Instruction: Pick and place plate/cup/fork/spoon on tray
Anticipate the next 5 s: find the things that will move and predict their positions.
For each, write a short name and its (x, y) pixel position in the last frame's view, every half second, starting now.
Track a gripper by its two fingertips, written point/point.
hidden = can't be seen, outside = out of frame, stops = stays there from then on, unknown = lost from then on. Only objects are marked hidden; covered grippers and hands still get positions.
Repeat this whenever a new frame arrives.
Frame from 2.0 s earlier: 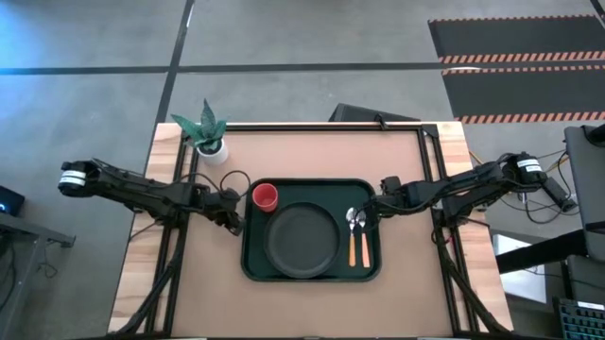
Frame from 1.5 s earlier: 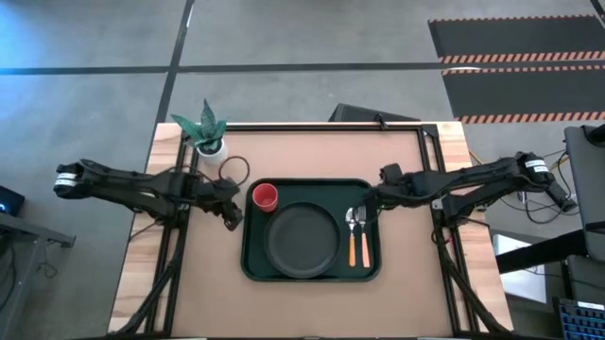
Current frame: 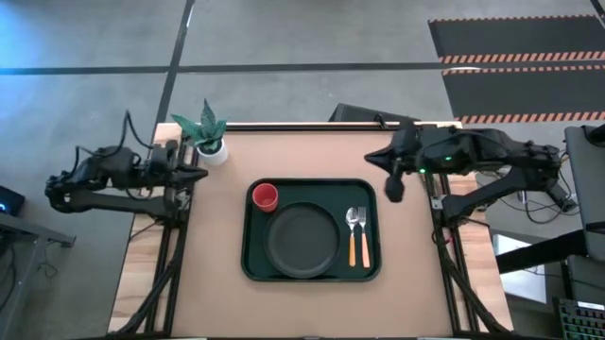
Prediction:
robot's left gripper: (212, 173)/(212, 173) (203, 175)/(203, 175) (206, 180)/(206, 180) (213, 206)/(213, 206) (220, 209)/(220, 209) (223, 211)/(223, 211) (230, 214)/(230, 214) (235, 209)/(235, 209) stops
robot's right gripper: (364, 157)/(364, 157) (401, 147)/(401, 147) (423, 164)/(423, 164) (416, 180)/(416, 180) (400, 191)/(400, 191) (389, 198)/(389, 197) (389, 197)/(389, 197) (387, 198)/(387, 198) (382, 204)/(382, 204) stops

